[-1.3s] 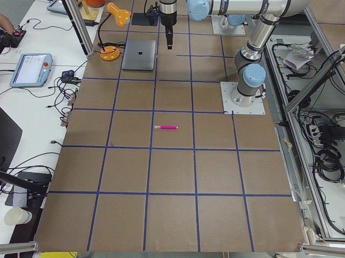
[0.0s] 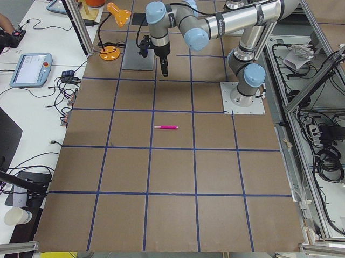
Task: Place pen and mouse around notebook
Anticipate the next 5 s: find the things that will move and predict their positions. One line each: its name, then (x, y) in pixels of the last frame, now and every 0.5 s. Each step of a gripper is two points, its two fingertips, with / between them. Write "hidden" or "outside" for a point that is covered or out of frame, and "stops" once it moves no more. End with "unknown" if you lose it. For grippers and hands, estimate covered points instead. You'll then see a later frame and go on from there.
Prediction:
pink pen: (166, 127) (166, 127) (166, 127) (166, 127) (166, 127) (166, 127) (166, 127) (166, 127) (166, 127) (166, 125) (159, 115)
white computer mouse: hidden hidden hidden (169, 9) (169, 9) (165, 7) (160, 4) (155, 1) (149, 9) (144, 16) (145, 18)
right gripper: (165, 76)/(165, 73) (165, 94)/(165, 90) (164, 111)/(164, 107) (163, 128)/(163, 123) (164, 130)/(164, 125) (164, 130)/(164, 126) (163, 131)/(163, 126) (163, 131)/(163, 126) (163, 130)/(163, 126) (162, 128)/(162, 125) (156, 117)/(156, 114)
left gripper: outside outside outside (169, 9)/(169, 5) (168, 10)/(168, 6) (164, 8)/(164, 5) (159, 6)/(159, 2) (153, 3)/(153, 0) (147, 11)/(147, 8) (142, 18)/(142, 14) (141, 18)/(141, 14)

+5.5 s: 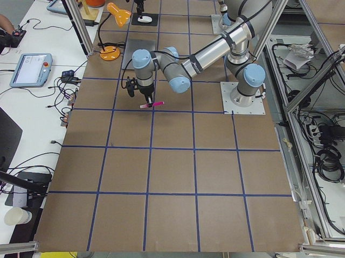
pink pen: (152, 105) (152, 87) (155, 71) (159, 63) (161, 58) (164, 53) (166, 53) stops
right gripper: (150, 106)/(150, 104) (151, 88)/(149, 86) (155, 73)/(153, 71) (159, 64)/(157, 63) (162, 59)/(160, 59) (165, 54)/(163, 54) stops

